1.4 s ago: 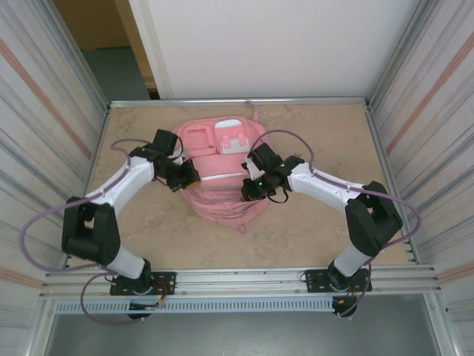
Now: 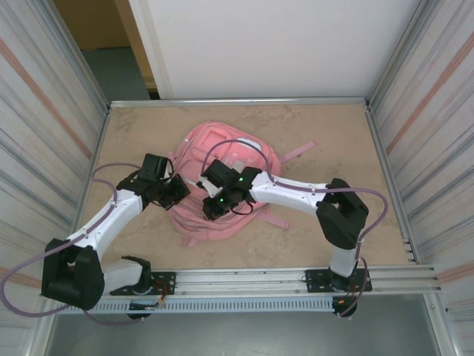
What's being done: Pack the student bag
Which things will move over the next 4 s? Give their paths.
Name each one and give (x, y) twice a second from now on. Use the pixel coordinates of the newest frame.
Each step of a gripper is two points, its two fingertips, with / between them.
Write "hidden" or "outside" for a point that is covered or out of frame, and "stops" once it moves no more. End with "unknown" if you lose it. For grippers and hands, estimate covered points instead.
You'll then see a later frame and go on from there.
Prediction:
robot's left gripper: (189, 191)/(189, 191) (192, 187)/(192, 187) (197, 183)/(197, 183) (184, 179)/(202, 172) (152, 179)/(179, 183) (148, 175)/(174, 181) (151, 165)/(174, 169) stops
robot's right gripper: (207, 216)/(207, 216) (240, 206)/(240, 206) (246, 199)/(248, 198) (269, 190)/(285, 182) (307, 180)/(336, 177) (327, 190)/(353, 195) (315, 168)/(339, 169) stops

